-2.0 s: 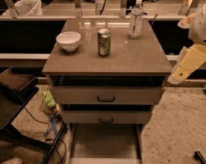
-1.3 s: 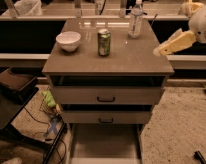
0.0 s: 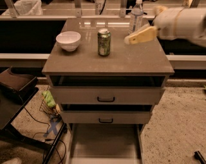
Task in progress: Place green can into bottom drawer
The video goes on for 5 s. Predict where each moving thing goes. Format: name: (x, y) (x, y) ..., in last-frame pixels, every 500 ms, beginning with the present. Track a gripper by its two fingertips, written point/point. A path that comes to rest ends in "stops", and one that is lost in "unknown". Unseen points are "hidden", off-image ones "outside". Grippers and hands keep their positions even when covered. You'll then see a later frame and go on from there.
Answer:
green soda can: (104, 43) (104, 43) (104, 43) (104, 43) (103, 42) (101, 42) (102, 38) (108, 42) (119, 65) (131, 89) (138, 98)
robot gripper: (126, 41)/(155, 10) (116, 43)/(141, 19) (106, 45)/(128, 26) (96, 44)/(114, 30) (94, 41)/(105, 32) (93, 40)/(102, 32) (93, 36)/(103, 27) (98, 41)/(109, 30) (108, 66)/(121, 52) (119, 90)/(133, 75) (125, 99)/(140, 84)

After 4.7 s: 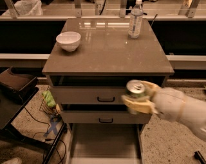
green soda can: (135, 97) (139, 99) (132, 111) (120, 127) (113, 135) (108, 134) (101, 132) (98, 132) (97, 135) (93, 138) (90, 142)
robot gripper: (123, 98)/(137, 82) (126, 100)/(141, 85) (121, 112)/(133, 98) (111, 130)/(119, 116) (105, 138)/(111, 125) (101, 138)/(106, 124) (95, 135)/(99, 123) (91, 136)/(96, 124) (90, 139)/(95, 127) (87, 143)/(92, 131) (84, 147)/(88, 136)

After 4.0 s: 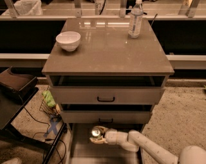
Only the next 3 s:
green soda can: (97, 135) (93, 138) (90, 142) (87, 145) stops
robot gripper: (90, 139)/(95, 127) (87, 143)/(92, 131) (84, 147)/(88, 136) (82, 149)/(86, 139) (81, 150)/(86, 139) (81, 150)/(85, 139) (80, 152)/(85, 136)

